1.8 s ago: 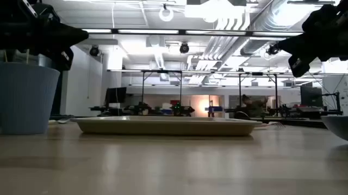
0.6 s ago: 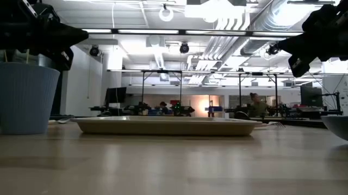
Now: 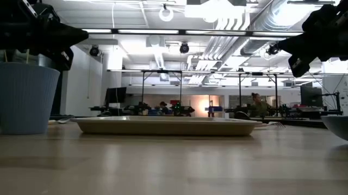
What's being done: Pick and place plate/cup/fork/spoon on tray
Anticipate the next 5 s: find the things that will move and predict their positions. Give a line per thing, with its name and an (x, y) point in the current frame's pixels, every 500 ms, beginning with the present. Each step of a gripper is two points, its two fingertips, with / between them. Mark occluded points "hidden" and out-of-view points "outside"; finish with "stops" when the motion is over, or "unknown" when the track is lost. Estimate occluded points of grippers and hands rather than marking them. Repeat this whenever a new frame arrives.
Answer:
robot's left gripper: (87, 34)/(87, 34) (87, 34)/(87, 34) (85, 5)/(85, 5) (115, 14)/(117, 5) (80, 72)/(93, 71) (82, 99)/(98, 95) (75, 92)/(90, 89) (79, 51)/(76, 41) (73, 66)/(57, 59) (59, 83)/(39, 79) (54, 94)/(35, 92)

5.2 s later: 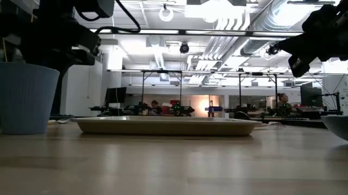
blue-grey ribbed cup: (23, 98) (71, 70) (109, 66) (115, 89) (113, 93) (112, 95) (113, 99) stops
robot's left gripper: (51, 92)/(42, 90) (83, 50)/(83, 50) (117, 50)/(117, 50) (123, 69)/(123, 69) (121, 75)/(120, 75) (121, 75)/(121, 75) (122, 78)/(120, 74) (142, 53)/(143, 45) outside outside outside
robot's right gripper: (279, 47)/(279, 47) (279, 47)/(279, 47) (279, 47)/(279, 47) (279, 47)/(279, 47) (279, 47)/(279, 47) (279, 47)/(279, 47) (279, 47)/(279, 47) (279, 47)/(279, 47) (275, 43)/(275, 43) outside outside/(266, 7)

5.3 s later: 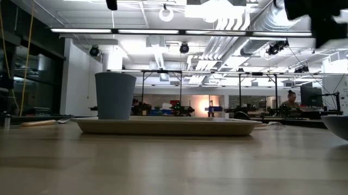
dark blue plate: (340, 127) (340, 127) (340, 127) (303, 76) (267, 24) (212, 41) (179, 86) (171, 113) (170, 115) (171, 118) (171, 118)
robot's right gripper: (316, 35)/(321, 51) outside outside outside (303, 10)/(303, 10) (224, 51)/(224, 51) (208, 102)/(208, 102) (208, 116)/(208, 116) (207, 117)/(207, 117) (205, 115)/(213, 119) (236, 77)/(242, 80)

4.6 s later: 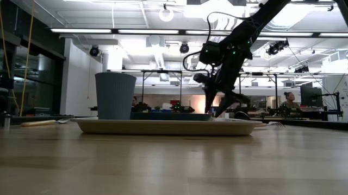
wooden-handled spoon: (48, 122) (48, 122) (48, 122) (48, 122) (48, 122) (48, 122) (48, 122) (52, 120) (71, 105) (123, 47) (177, 2)
robot's left gripper: outside outside outside outside (119, 23)/(127, 16) (51, 99)/(64, 100) (41, 121)/(55, 122) (41, 128)/(45, 128) (73, 107)/(73, 107) (125, 47)/(125, 47) (180, 2)/(180, 2)
robot's right gripper: (208, 113)/(216, 117) (242, 68)/(248, 71) (248, 7)/(246, 20) outside/(247, 5) outside/(247, 6) outside/(247, 8) outside/(246, 10) outside/(246, 10) outside/(246, 11) (238, 5)/(236, 18) (224, 1)/(220, 14)

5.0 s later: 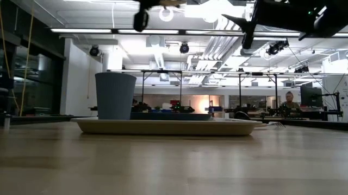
wooden-handled spoon: (177, 2) (186, 1) hidden hidden hidden (214, 35) (198, 68) (185, 98) (180, 110) (179, 114) (179, 114)
robot's left gripper: (180, 2)/(180, 2) (197, 8)/(197, 8) outside outside (197, 1)/outside outside outside outside outside outside outside
robot's right gripper: (224, 1)/(220, 14) outside/(209, 7) outside/(213, 8) outside/(214, 2) outside (210, 5)/(210, 6) (182, 48)/(182, 48) (168, 90)/(168, 90) (167, 107)/(167, 107) (163, 109)/(163, 109) (163, 110)/(163, 110)

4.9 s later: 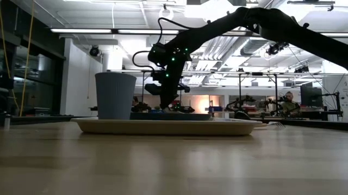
robot's right gripper: (163, 109)/(163, 109) (162, 113)/(164, 113) (164, 104)/(167, 104) (199, 96)/(199, 96) (211, 111)/(211, 111) (208, 121)/(208, 121) (207, 124)/(207, 124) (201, 120)/(201, 120) (189, 96)/(189, 96) (203, 116)/(203, 116) (196, 122)/(196, 122)

